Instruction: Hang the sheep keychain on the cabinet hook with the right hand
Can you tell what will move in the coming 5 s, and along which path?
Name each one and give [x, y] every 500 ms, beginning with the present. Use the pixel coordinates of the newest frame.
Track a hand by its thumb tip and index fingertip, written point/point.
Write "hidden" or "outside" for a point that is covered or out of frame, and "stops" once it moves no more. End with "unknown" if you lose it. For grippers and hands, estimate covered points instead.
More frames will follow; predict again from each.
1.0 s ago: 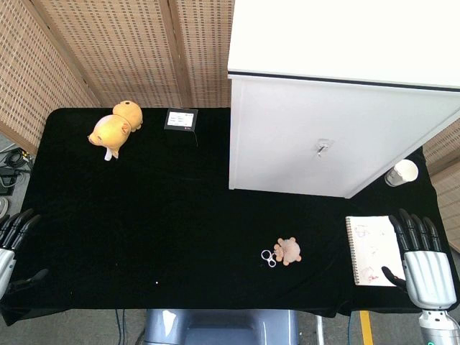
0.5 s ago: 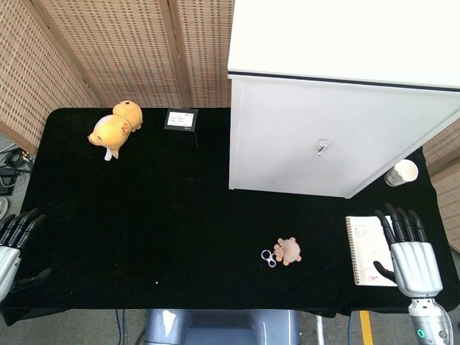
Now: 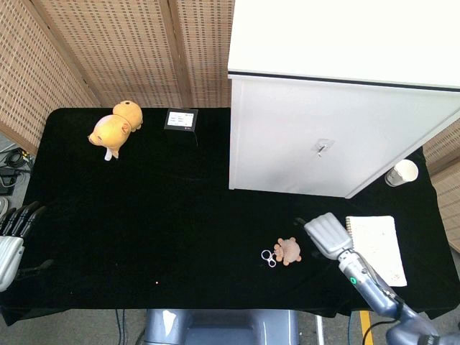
pink sheep keychain: [285, 252] [285, 252] [285, 252] [285, 252] [285, 252] [285, 252] [284, 252] [278, 251] [249, 245] [261, 224] [285, 201]
right robot hand: [313, 254]/[295, 222] [273, 252]/[265, 239] [264, 255]/[259, 246] [264, 256]/[258, 248] [264, 256]/[259, 250] [264, 255]/[260, 251] [263, 255]/[259, 250] [259, 251]/[255, 244] [259, 238]/[254, 230] [275, 215]/[271, 206] [301, 192]/[296, 180]

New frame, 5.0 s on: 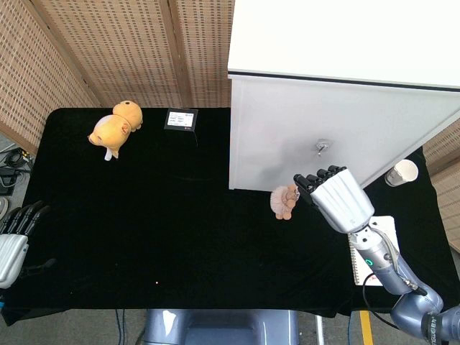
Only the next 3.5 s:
pink sheep keychain: [285, 201] [300, 187] [306, 176] [308, 172] stops
right robot hand: [301, 192]/[296, 180] [310, 178]/[303, 163] [317, 165]/[309, 152] [319, 160]/[312, 147] [318, 159]/[310, 146] [320, 160]/[313, 147] [334, 175]/[330, 159] [353, 195]/[352, 177]

